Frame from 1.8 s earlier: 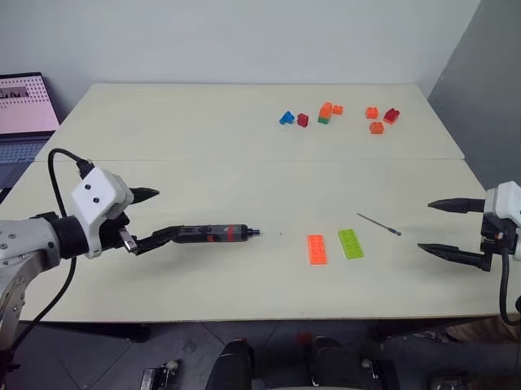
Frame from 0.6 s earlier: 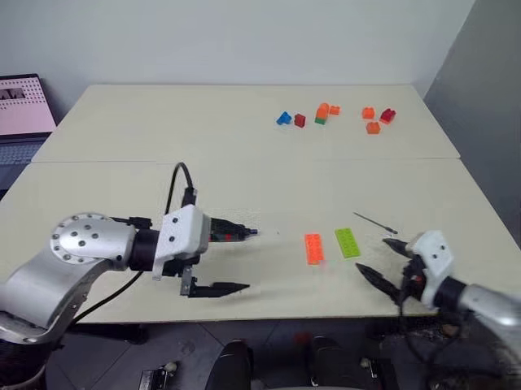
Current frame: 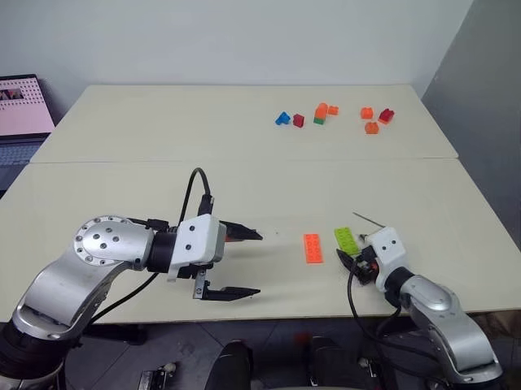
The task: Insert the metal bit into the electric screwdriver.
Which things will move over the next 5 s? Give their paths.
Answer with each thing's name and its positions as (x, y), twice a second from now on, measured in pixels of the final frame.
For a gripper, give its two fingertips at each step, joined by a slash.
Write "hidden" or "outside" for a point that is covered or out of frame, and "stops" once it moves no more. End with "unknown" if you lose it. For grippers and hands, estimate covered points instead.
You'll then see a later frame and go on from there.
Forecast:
lime green toy plate: (348, 243) (368, 218) (417, 213) (446, 210) hidden (446, 210) (446, 210) hidden (446, 210) stops
orange toy plate: (314, 249) (314, 249) (314, 249) (314, 249) (314, 249) (313, 247) (309, 244) (380, 221) (447, 210) hidden hidden
left gripper: (263, 238)/(260, 291) (277, 217)/(281, 271) (284, 216)/(289, 268) (271, 219)/(277, 267) (249, 230)/(254, 275) (244, 237)/(247, 283) (245, 237)/(249, 283) (268, 218)/(275, 266) (281, 201)/(290, 249) (263, 196)/(273, 241) (237, 199)/(242, 240)
right gripper: (359, 236)/(336, 249) (370, 219)/(364, 227) (417, 214)/(411, 219) (427, 204)/(409, 216) (369, 218)/(342, 239) (323, 238)/(301, 262) (314, 242)/(302, 257) (383, 225)/(378, 233) (443, 211)/(433, 220) (429, 201)/(407, 217) (383, 207)/(365, 238)

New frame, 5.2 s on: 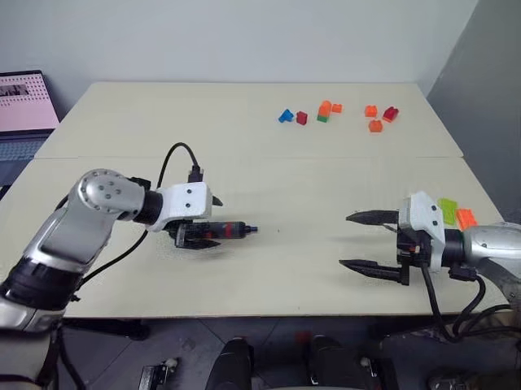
black electric screwdriver: (212, 232) (212, 232) (212, 232) (212, 231) (226, 219) (263, 196) (287, 185) (279, 196) (272, 201) stops
left gripper: (223, 205)/(221, 244) (239, 212)/(240, 244) (233, 215)/(234, 246) (236, 222)/(238, 243) (252, 212)/(255, 229) (288, 179)/(294, 196) (298, 154)/(311, 167) (284, 165)/(299, 176) (272, 172)/(288, 184) stops
right gripper: (346, 219)/(339, 261) (335, 226)/(328, 269) (331, 231)/(323, 275) (329, 232)/(321, 277) (332, 227)/(323, 271) (339, 211)/(329, 255) (348, 189)/(335, 231) (355, 189)/(342, 228) (381, 196)/(365, 226) (383, 205)/(370, 232) (380, 216)/(377, 223)

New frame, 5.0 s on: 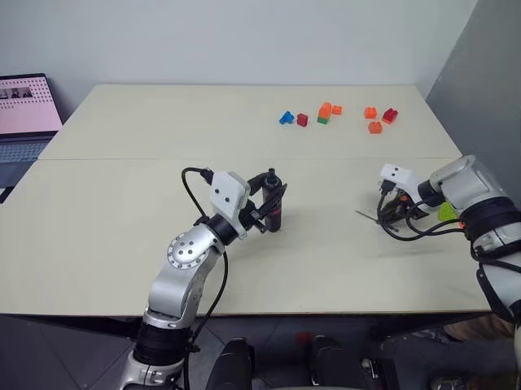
black electric screwdriver: (273, 202) (274, 202) (285, 200) (297, 198) stops
thin metal bit: (377, 222) (373, 215) (361, 160) (349, 105) (341, 89) (322, 106) (308, 125) (305, 129) stops
left gripper: (271, 173)/(287, 184) (274, 174)/(289, 186) (287, 171)/(302, 183) (300, 169)/(315, 180) (303, 167)/(318, 179) (301, 167)/(317, 178) stops
right gripper: (380, 216)/(377, 223) (374, 213)/(372, 217) (361, 160)/(359, 165) (348, 108)/(345, 112) (339, 93)/(336, 97) (321, 111)/(318, 116) (305, 129)/(303, 133) (303, 132)/(301, 136) stops

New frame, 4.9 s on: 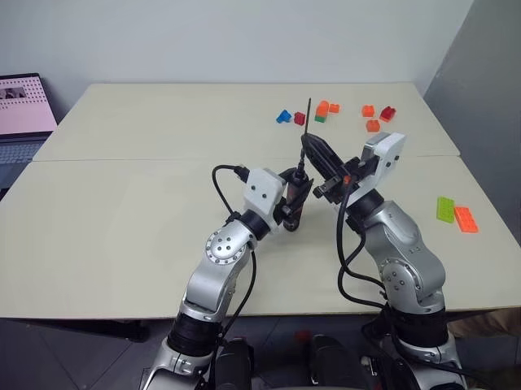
black electric screwdriver: (296, 198) (296, 198) (296, 198) (296, 198) (296, 199) (296, 199) (296, 199) (296, 199) (296, 199) (256, 186) (218, 175)
thin metal bit: (305, 132) (308, 135) (312, 126) (317, 116) (309, 126) (307, 133) (306, 139) (304, 141) (304, 144) (290, 153) (278, 172)
left gripper: (299, 168)/(313, 179) (299, 168)/(313, 179) (299, 168)/(314, 179) (299, 168)/(314, 179) (299, 169)/(314, 179) (299, 169)/(314, 180) (299, 169)/(314, 180) (299, 169)/(314, 180) (299, 169)/(314, 180) (272, 166)/(281, 178) (248, 168)/(249, 181)
right gripper: (304, 134)/(301, 138) (306, 136)/(304, 140) (310, 129)/(307, 133) (313, 123)/(311, 127) (306, 132)/(304, 136) (304, 138)/(302, 142) (304, 143)/(301, 147) (302, 145)/(300, 149) (302, 152)/(294, 160) (331, 152)/(317, 175) (357, 165)/(343, 203)

